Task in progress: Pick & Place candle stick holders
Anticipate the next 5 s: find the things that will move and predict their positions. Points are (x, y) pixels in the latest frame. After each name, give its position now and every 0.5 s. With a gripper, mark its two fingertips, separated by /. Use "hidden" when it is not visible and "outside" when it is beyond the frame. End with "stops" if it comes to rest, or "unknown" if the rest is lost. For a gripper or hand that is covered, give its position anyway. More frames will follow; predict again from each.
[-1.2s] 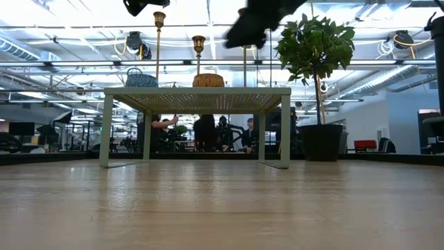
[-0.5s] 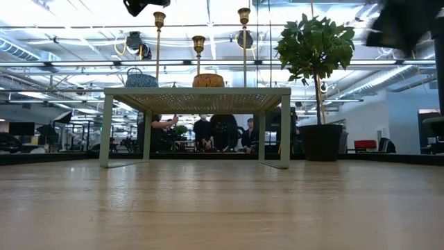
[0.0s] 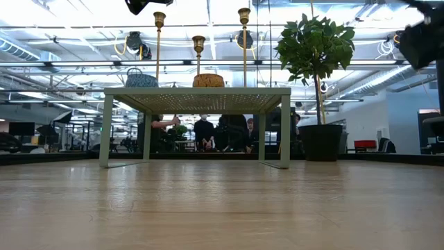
blue patterned round candle holder: hidden hidden hidden hidden hidden hidden hidden hidden hidden (386, 83) (273, 49)
robot's left gripper: (172, 2)/outside (172, 3)/outside (172, 3)/outside (172, 3)/outside (172, 3)/outside (172, 3)/outside (172, 3)/outside (173, 2)/outside outside stops
robot's right gripper: outside outside outside outside outside outside outside outside outside (390, 45)/(390, 46) (278, 22)/(278, 23)

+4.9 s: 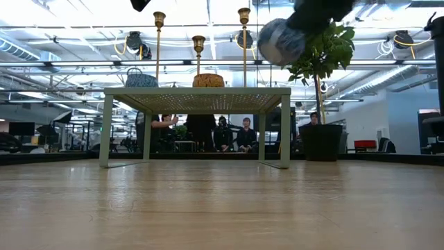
blue patterned round candle holder: (281, 42) (257, 71) (257, 78) (254, 80) (250, 79) stops
robot's left gripper: outside outside outside outside outside outside (120, 2)/outside (113, 30)/(106, 27) (109, 44)/(102, 43) (108, 50)/(102, 49) (108, 51)/(102, 48)
robot's right gripper: (294, 23)/(294, 23) (261, 60)/(261, 60) (263, 68)/(263, 69) (256, 70)/(254, 73) (261, 39)/(259, 43) outside/(296, 2) (341, 1)/(332, 9) (353, 10)/(344, 17) (364, 22)/(355, 28) (365, 37)/(356, 43) (363, 40)/(354, 46)

